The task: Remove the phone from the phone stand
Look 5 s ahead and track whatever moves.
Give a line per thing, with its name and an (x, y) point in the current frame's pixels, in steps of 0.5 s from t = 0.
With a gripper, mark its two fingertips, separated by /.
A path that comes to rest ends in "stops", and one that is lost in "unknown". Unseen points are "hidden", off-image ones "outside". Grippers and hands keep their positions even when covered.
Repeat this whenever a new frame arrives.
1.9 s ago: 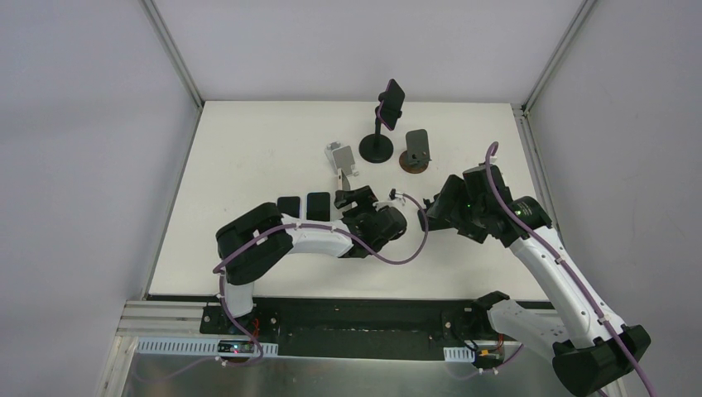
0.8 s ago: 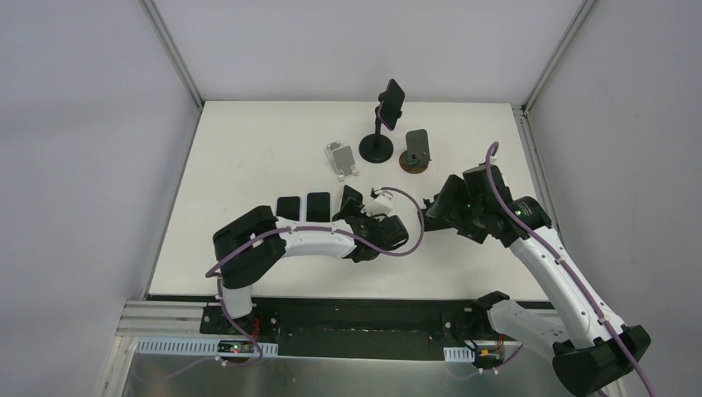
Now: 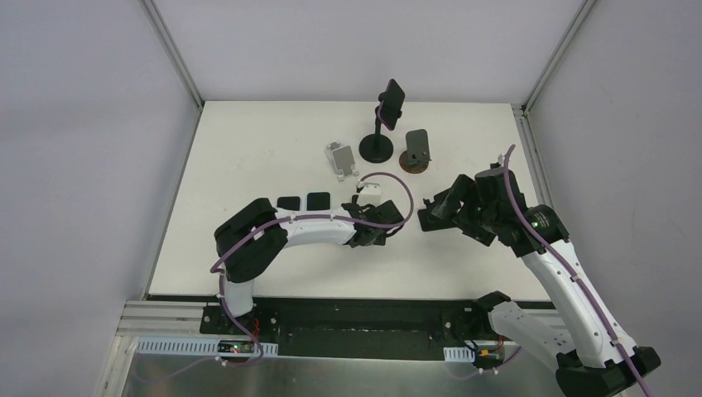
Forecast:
robot's left gripper: (347, 231)/(371, 234) (343, 227)/(367, 227) (338, 225)/(361, 224) (333, 228)/(357, 227) (332, 230)/(355, 230) (329, 232)/(360, 232) (330, 236)/(361, 236) (333, 222)/(366, 225) (308, 190)/(341, 192) (285, 194)/(319, 196) (281, 182)/(316, 185)
robot's right gripper: (435, 211)/(464, 229) (435, 212)/(465, 230) (434, 211)/(463, 230) (433, 210)/(462, 229) (432, 210)/(462, 229) (432, 210)/(461, 228) (432, 210)/(461, 228) (433, 208)/(463, 227) (427, 196)/(457, 214) (421, 170)/(449, 190) (406, 136)/(428, 158)

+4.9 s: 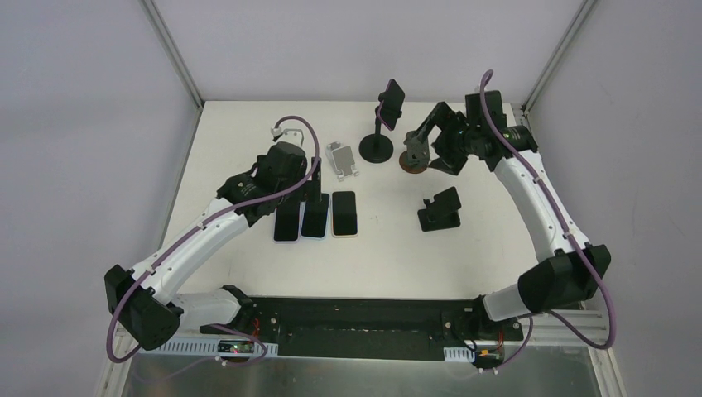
phone with purple edge: (392, 104) (392, 104) (392, 104) (391, 103) (389, 103) (389, 103) (394, 118) (399, 149) (399, 186) (395, 208) (394, 213)
black round-base pole stand: (378, 132) (378, 132) (378, 132) (377, 131) (377, 130) (377, 130) (385, 146) (388, 178) (384, 215) (377, 238) (376, 242)
robot's left gripper: (282, 186)/(317, 188) (279, 158)/(316, 162) (281, 161)/(316, 166) (279, 160)/(315, 166) (280, 161)/(315, 166) (280, 160)/(315, 166) (279, 160)/(314, 165) (280, 166)/(315, 172) (288, 176)/(319, 185) (325, 206)/(349, 231) (337, 202)/(359, 230)
robot's right gripper: (407, 142)/(430, 163) (393, 109)/(412, 131) (385, 101)/(402, 122) (381, 96)/(397, 118) (375, 105)/(391, 125) (376, 106)/(390, 123) (379, 120)/(396, 135) (380, 158)/(398, 171) (386, 196)/(404, 206) (379, 223)/(396, 232) (379, 226)/(396, 235)

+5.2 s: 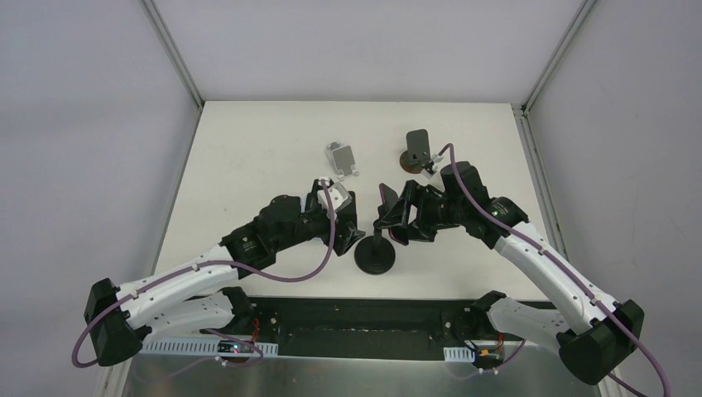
phone with purple edge: (394, 214) (392, 216) (391, 217) (391, 216) (386, 218) (380, 220) (377, 222) (374, 222) stops
black round-base pole stand: (376, 242) (375, 243) (374, 243) (373, 243) (375, 250) (373, 257) (370, 259) (366, 259) (362, 258) stops
robot's left gripper: (346, 202)/(366, 231) (368, 207)/(382, 235) (376, 209)/(386, 229) (385, 225)/(385, 226) (383, 233)/(384, 235) (379, 239)/(379, 241) (377, 244)/(377, 245) (374, 240)/(374, 241) stops
robot's right gripper: (379, 226)/(396, 235) (378, 227)/(394, 237) (377, 228)/(392, 238) (379, 230)/(393, 237) (379, 239)/(390, 235) (381, 248)/(384, 228) (382, 251)/(382, 225) (381, 248)/(381, 221) stops

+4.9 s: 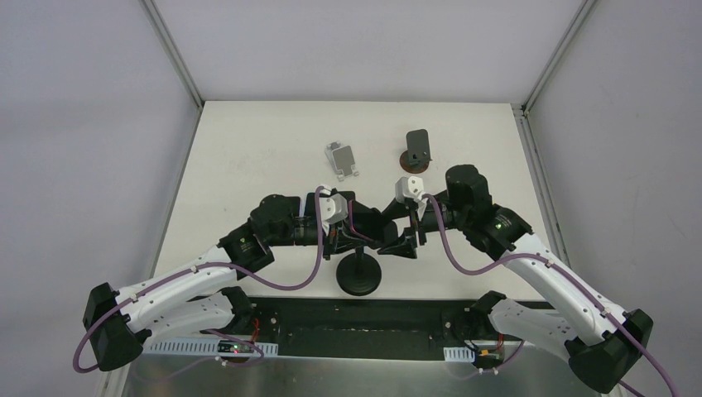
phone with purple edge: (372, 224) (371, 224) (370, 225) (371, 227) (371, 230) (372, 235) (372, 239) (373, 249) (372, 259) (372, 266) (372, 269)
black round-base pole stand: (360, 260) (359, 262) (361, 263) (364, 265) (366, 266) (365, 271) (363, 276) (357, 281) (357, 284) (356, 288) (355, 289)
robot's left gripper: (369, 240)/(370, 241) (369, 243)/(369, 244) (371, 245)/(371, 246) (371, 248)/(372, 249) (372, 250)/(372, 251) (373, 252)/(373, 254) (373, 260)/(373, 261) (370, 265)/(370, 266) (369, 272)/(368, 273) (367, 282)/(366, 284) (366, 283)/(366, 284)
robot's right gripper: (379, 248)/(377, 219) (376, 249)/(375, 222) (374, 250)/(374, 223) (373, 251)/(373, 225) (374, 253)/(372, 226) (377, 256)/(376, 226) (382, 257)/(386, 220) (393, 275)/(392, 236) (383, 266)/(380, 231) (374, 273)/(368, 235) (364, 272)/(360, 235)

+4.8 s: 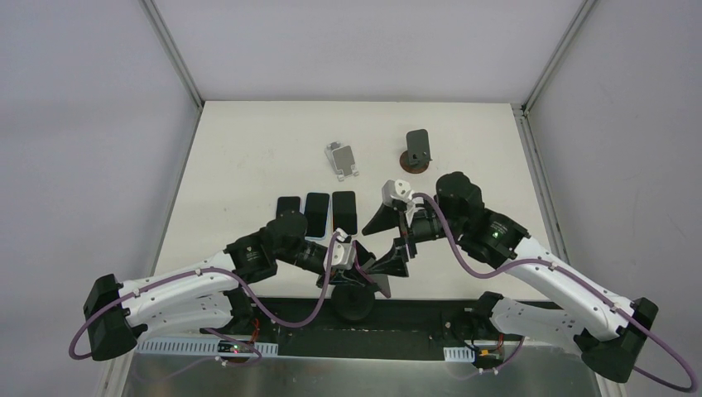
phone with purple edge: (372, 269) (372, 269) (372, 269) (373, 268) (374, 268) (374, 268) (375, 267) (374, 259) (374, 253) stops
black round-base pole stand: (355, 290) (355, 288) (354, 287) (355, 285) (355, 286) (355, 286) (355, 286) (355, 279) (352, 272) (349, 268) (349, 267)
robot's left gripper: (367, 282)/(366, 284) (365, 284)/(365, 285) (366, 281)/(366, 282) (369, 279)/(368, 281) (369, 280)/(369, 281) (370, 281)/(369, 282) (369, 281)/(369, 282) (369, 272)/(369, 273) (366, 258)/(366, 260) (360, 245)/(362, 255) (362, 243)/(364, 256)
robot's right gripper: (366, 270)/(362, 234) (363, 280)/(358, 244) (359, 282)/(359, 246) (358, 284)/(358, 249) (359, 285)/(358, 250) (359, 285)/(357, 250) (359, 282)/(358, 255) (356, 271)/(359, 244) (351, 257)/(359, 232) stops

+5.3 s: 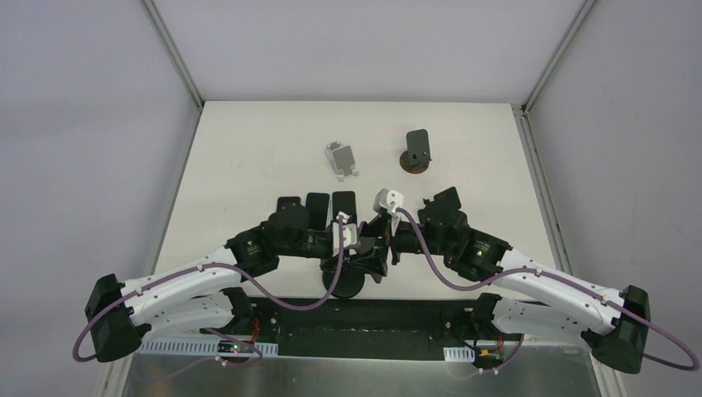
phone with purple edge: (372, 252) (371, 249) (372, 249) (372, 249) (373, 251) (375, 252) (376, 250) (376, 247) (376, 245) (379, 242) (384, 238)
black round-base pole stand: (349, 270) (353, 268) (353, 268) (354, 268) (355, 270) (355, 271) (355, 270) (356, 268) (357, 267) (360, 264) (363, 261)
robot's left gripper: (364, 250)/(365, 263) (370, 251)/(369, 278) (371, 246)/(369, 274) (369, 247)/(367, 276) (370, 245)/(370, 271) (372, 249)/(372, 264) (373, 252)/(373, 260) (372, 249)/(372, 255) (370, 250)/(371, 255) (374, 252)/(374, 253) (378, 251)/(378, 252)
robot's right gripper: (350, 259)/(357, 233) (347, 253)/(355, 228) (349, 253)/(358, 228) (352, 257)/(360, 232) (353, 260)/(359, 235) (354, 261)/(360, 235) (356, 259)/(363, 234) (356, 253)/(366, 228) (355, 252)/(365, 227) (362, 250)/(369, 224) (367, 246)/(371, 220)

